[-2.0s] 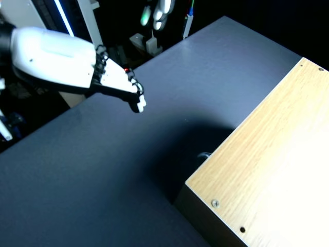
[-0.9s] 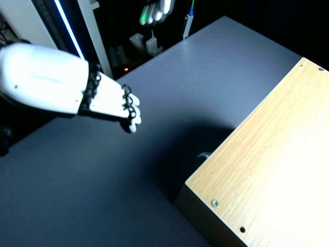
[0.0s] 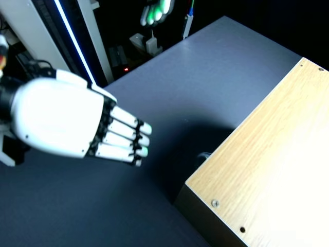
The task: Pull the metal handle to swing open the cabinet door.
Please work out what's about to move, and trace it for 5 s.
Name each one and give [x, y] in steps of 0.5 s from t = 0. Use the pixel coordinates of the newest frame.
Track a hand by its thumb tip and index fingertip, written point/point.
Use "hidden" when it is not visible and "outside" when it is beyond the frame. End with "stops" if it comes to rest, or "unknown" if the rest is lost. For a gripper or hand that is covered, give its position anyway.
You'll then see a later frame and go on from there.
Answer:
left robot hand: [116, 101]/[151, 131] [131, 117]/[160, 152] [137, 125]/[161, 160] [143, 132]/[162, 168] [153, 136]/[169, 172] [165, 136]/[180, 172] [174, 148]/[183, 185] [179, 149]/[187, 183] [184, 141]/[194, 174] [186, 137]/[198, 168] [184, 137]/[196, 168]

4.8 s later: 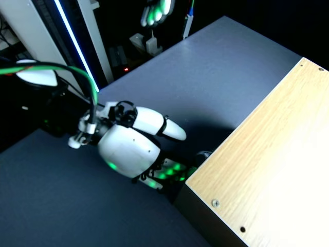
reddish-brown cabinet door: [223, 145] [221, 142] [219, 140] [217, 138] [215, 135] [211, 130] [209, 127] [209, 127] [211, 130] [212, 132] [213, 134]
left robot hand: [185, 138]/[198, 169] [182, 136]/[194, 166] [180, 134]/[190, 163] [178, 130]/[187, 160] [177, 127]/[183, 157] [173, 119]/[178, 149] [171, 114]/[175, 145] [171, 112]/[174, 144] [173, 117]/[176, 148] [173, 119]/[177, 151] [170, 122]/[175, 155]

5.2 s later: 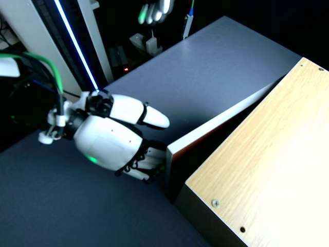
left robot hand: [169, 125]/[174, 157] [163, 128]/[173, 161] [154, 132]/[170, 165] [142, 136]/[162, 170] [130, 139]/[152, 175] [117, 143]/[142, 181] [127, 146]/[151, 184] [138, 148]/[161, 188] [146, 150]/[168, 189] [151, 148]/[171, 186] [156, 150]/[174, 189]

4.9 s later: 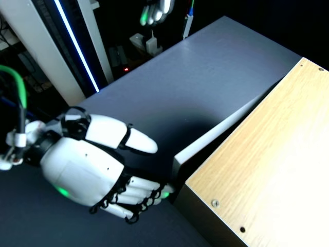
reddish-brown cabinet door: [216, 139] [216, 138] [212, 132] [209, 128] [207, 123] [207, 123] [207, 123] [206, 119] [205, 104] [205, 99] [206, 95]
left robot hand: [157, 150]/[174, 189] [155, 149]/[174, 186] [148, 143]/[167, 177] [142, 143]/[162, 177] [135, 142]/[158, 176] [138, 140]/[159, 172] [143, 138]/[163, 167] [139, 132]/[158, 156] [134, 101]/[153, 124] [136, 94]/[154, 115] [142, 87]/[159, 108]

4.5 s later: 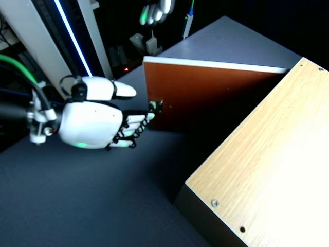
reddish-brown cabinet door: [205, 99] [206, 95] [208, 91] [209, 87] [211, 84] [213, 81] [215, 79] [217, 78] [219, 76] [221, 75] [222, 75]
left robot hand: [136, 94]/[154, 115] [142, 87]/[159, 108] [148, 81]/[163, 101] [154, 74]/[168, 94] [160, 71]/[173, 90] [169, 68]/[181, 88] [174, 65]/[185, 86] [176, 61]/[188, 81] [179, 56]/[190, 77] [182, 50]/[193, 72] [184, 56]/[196, 78]

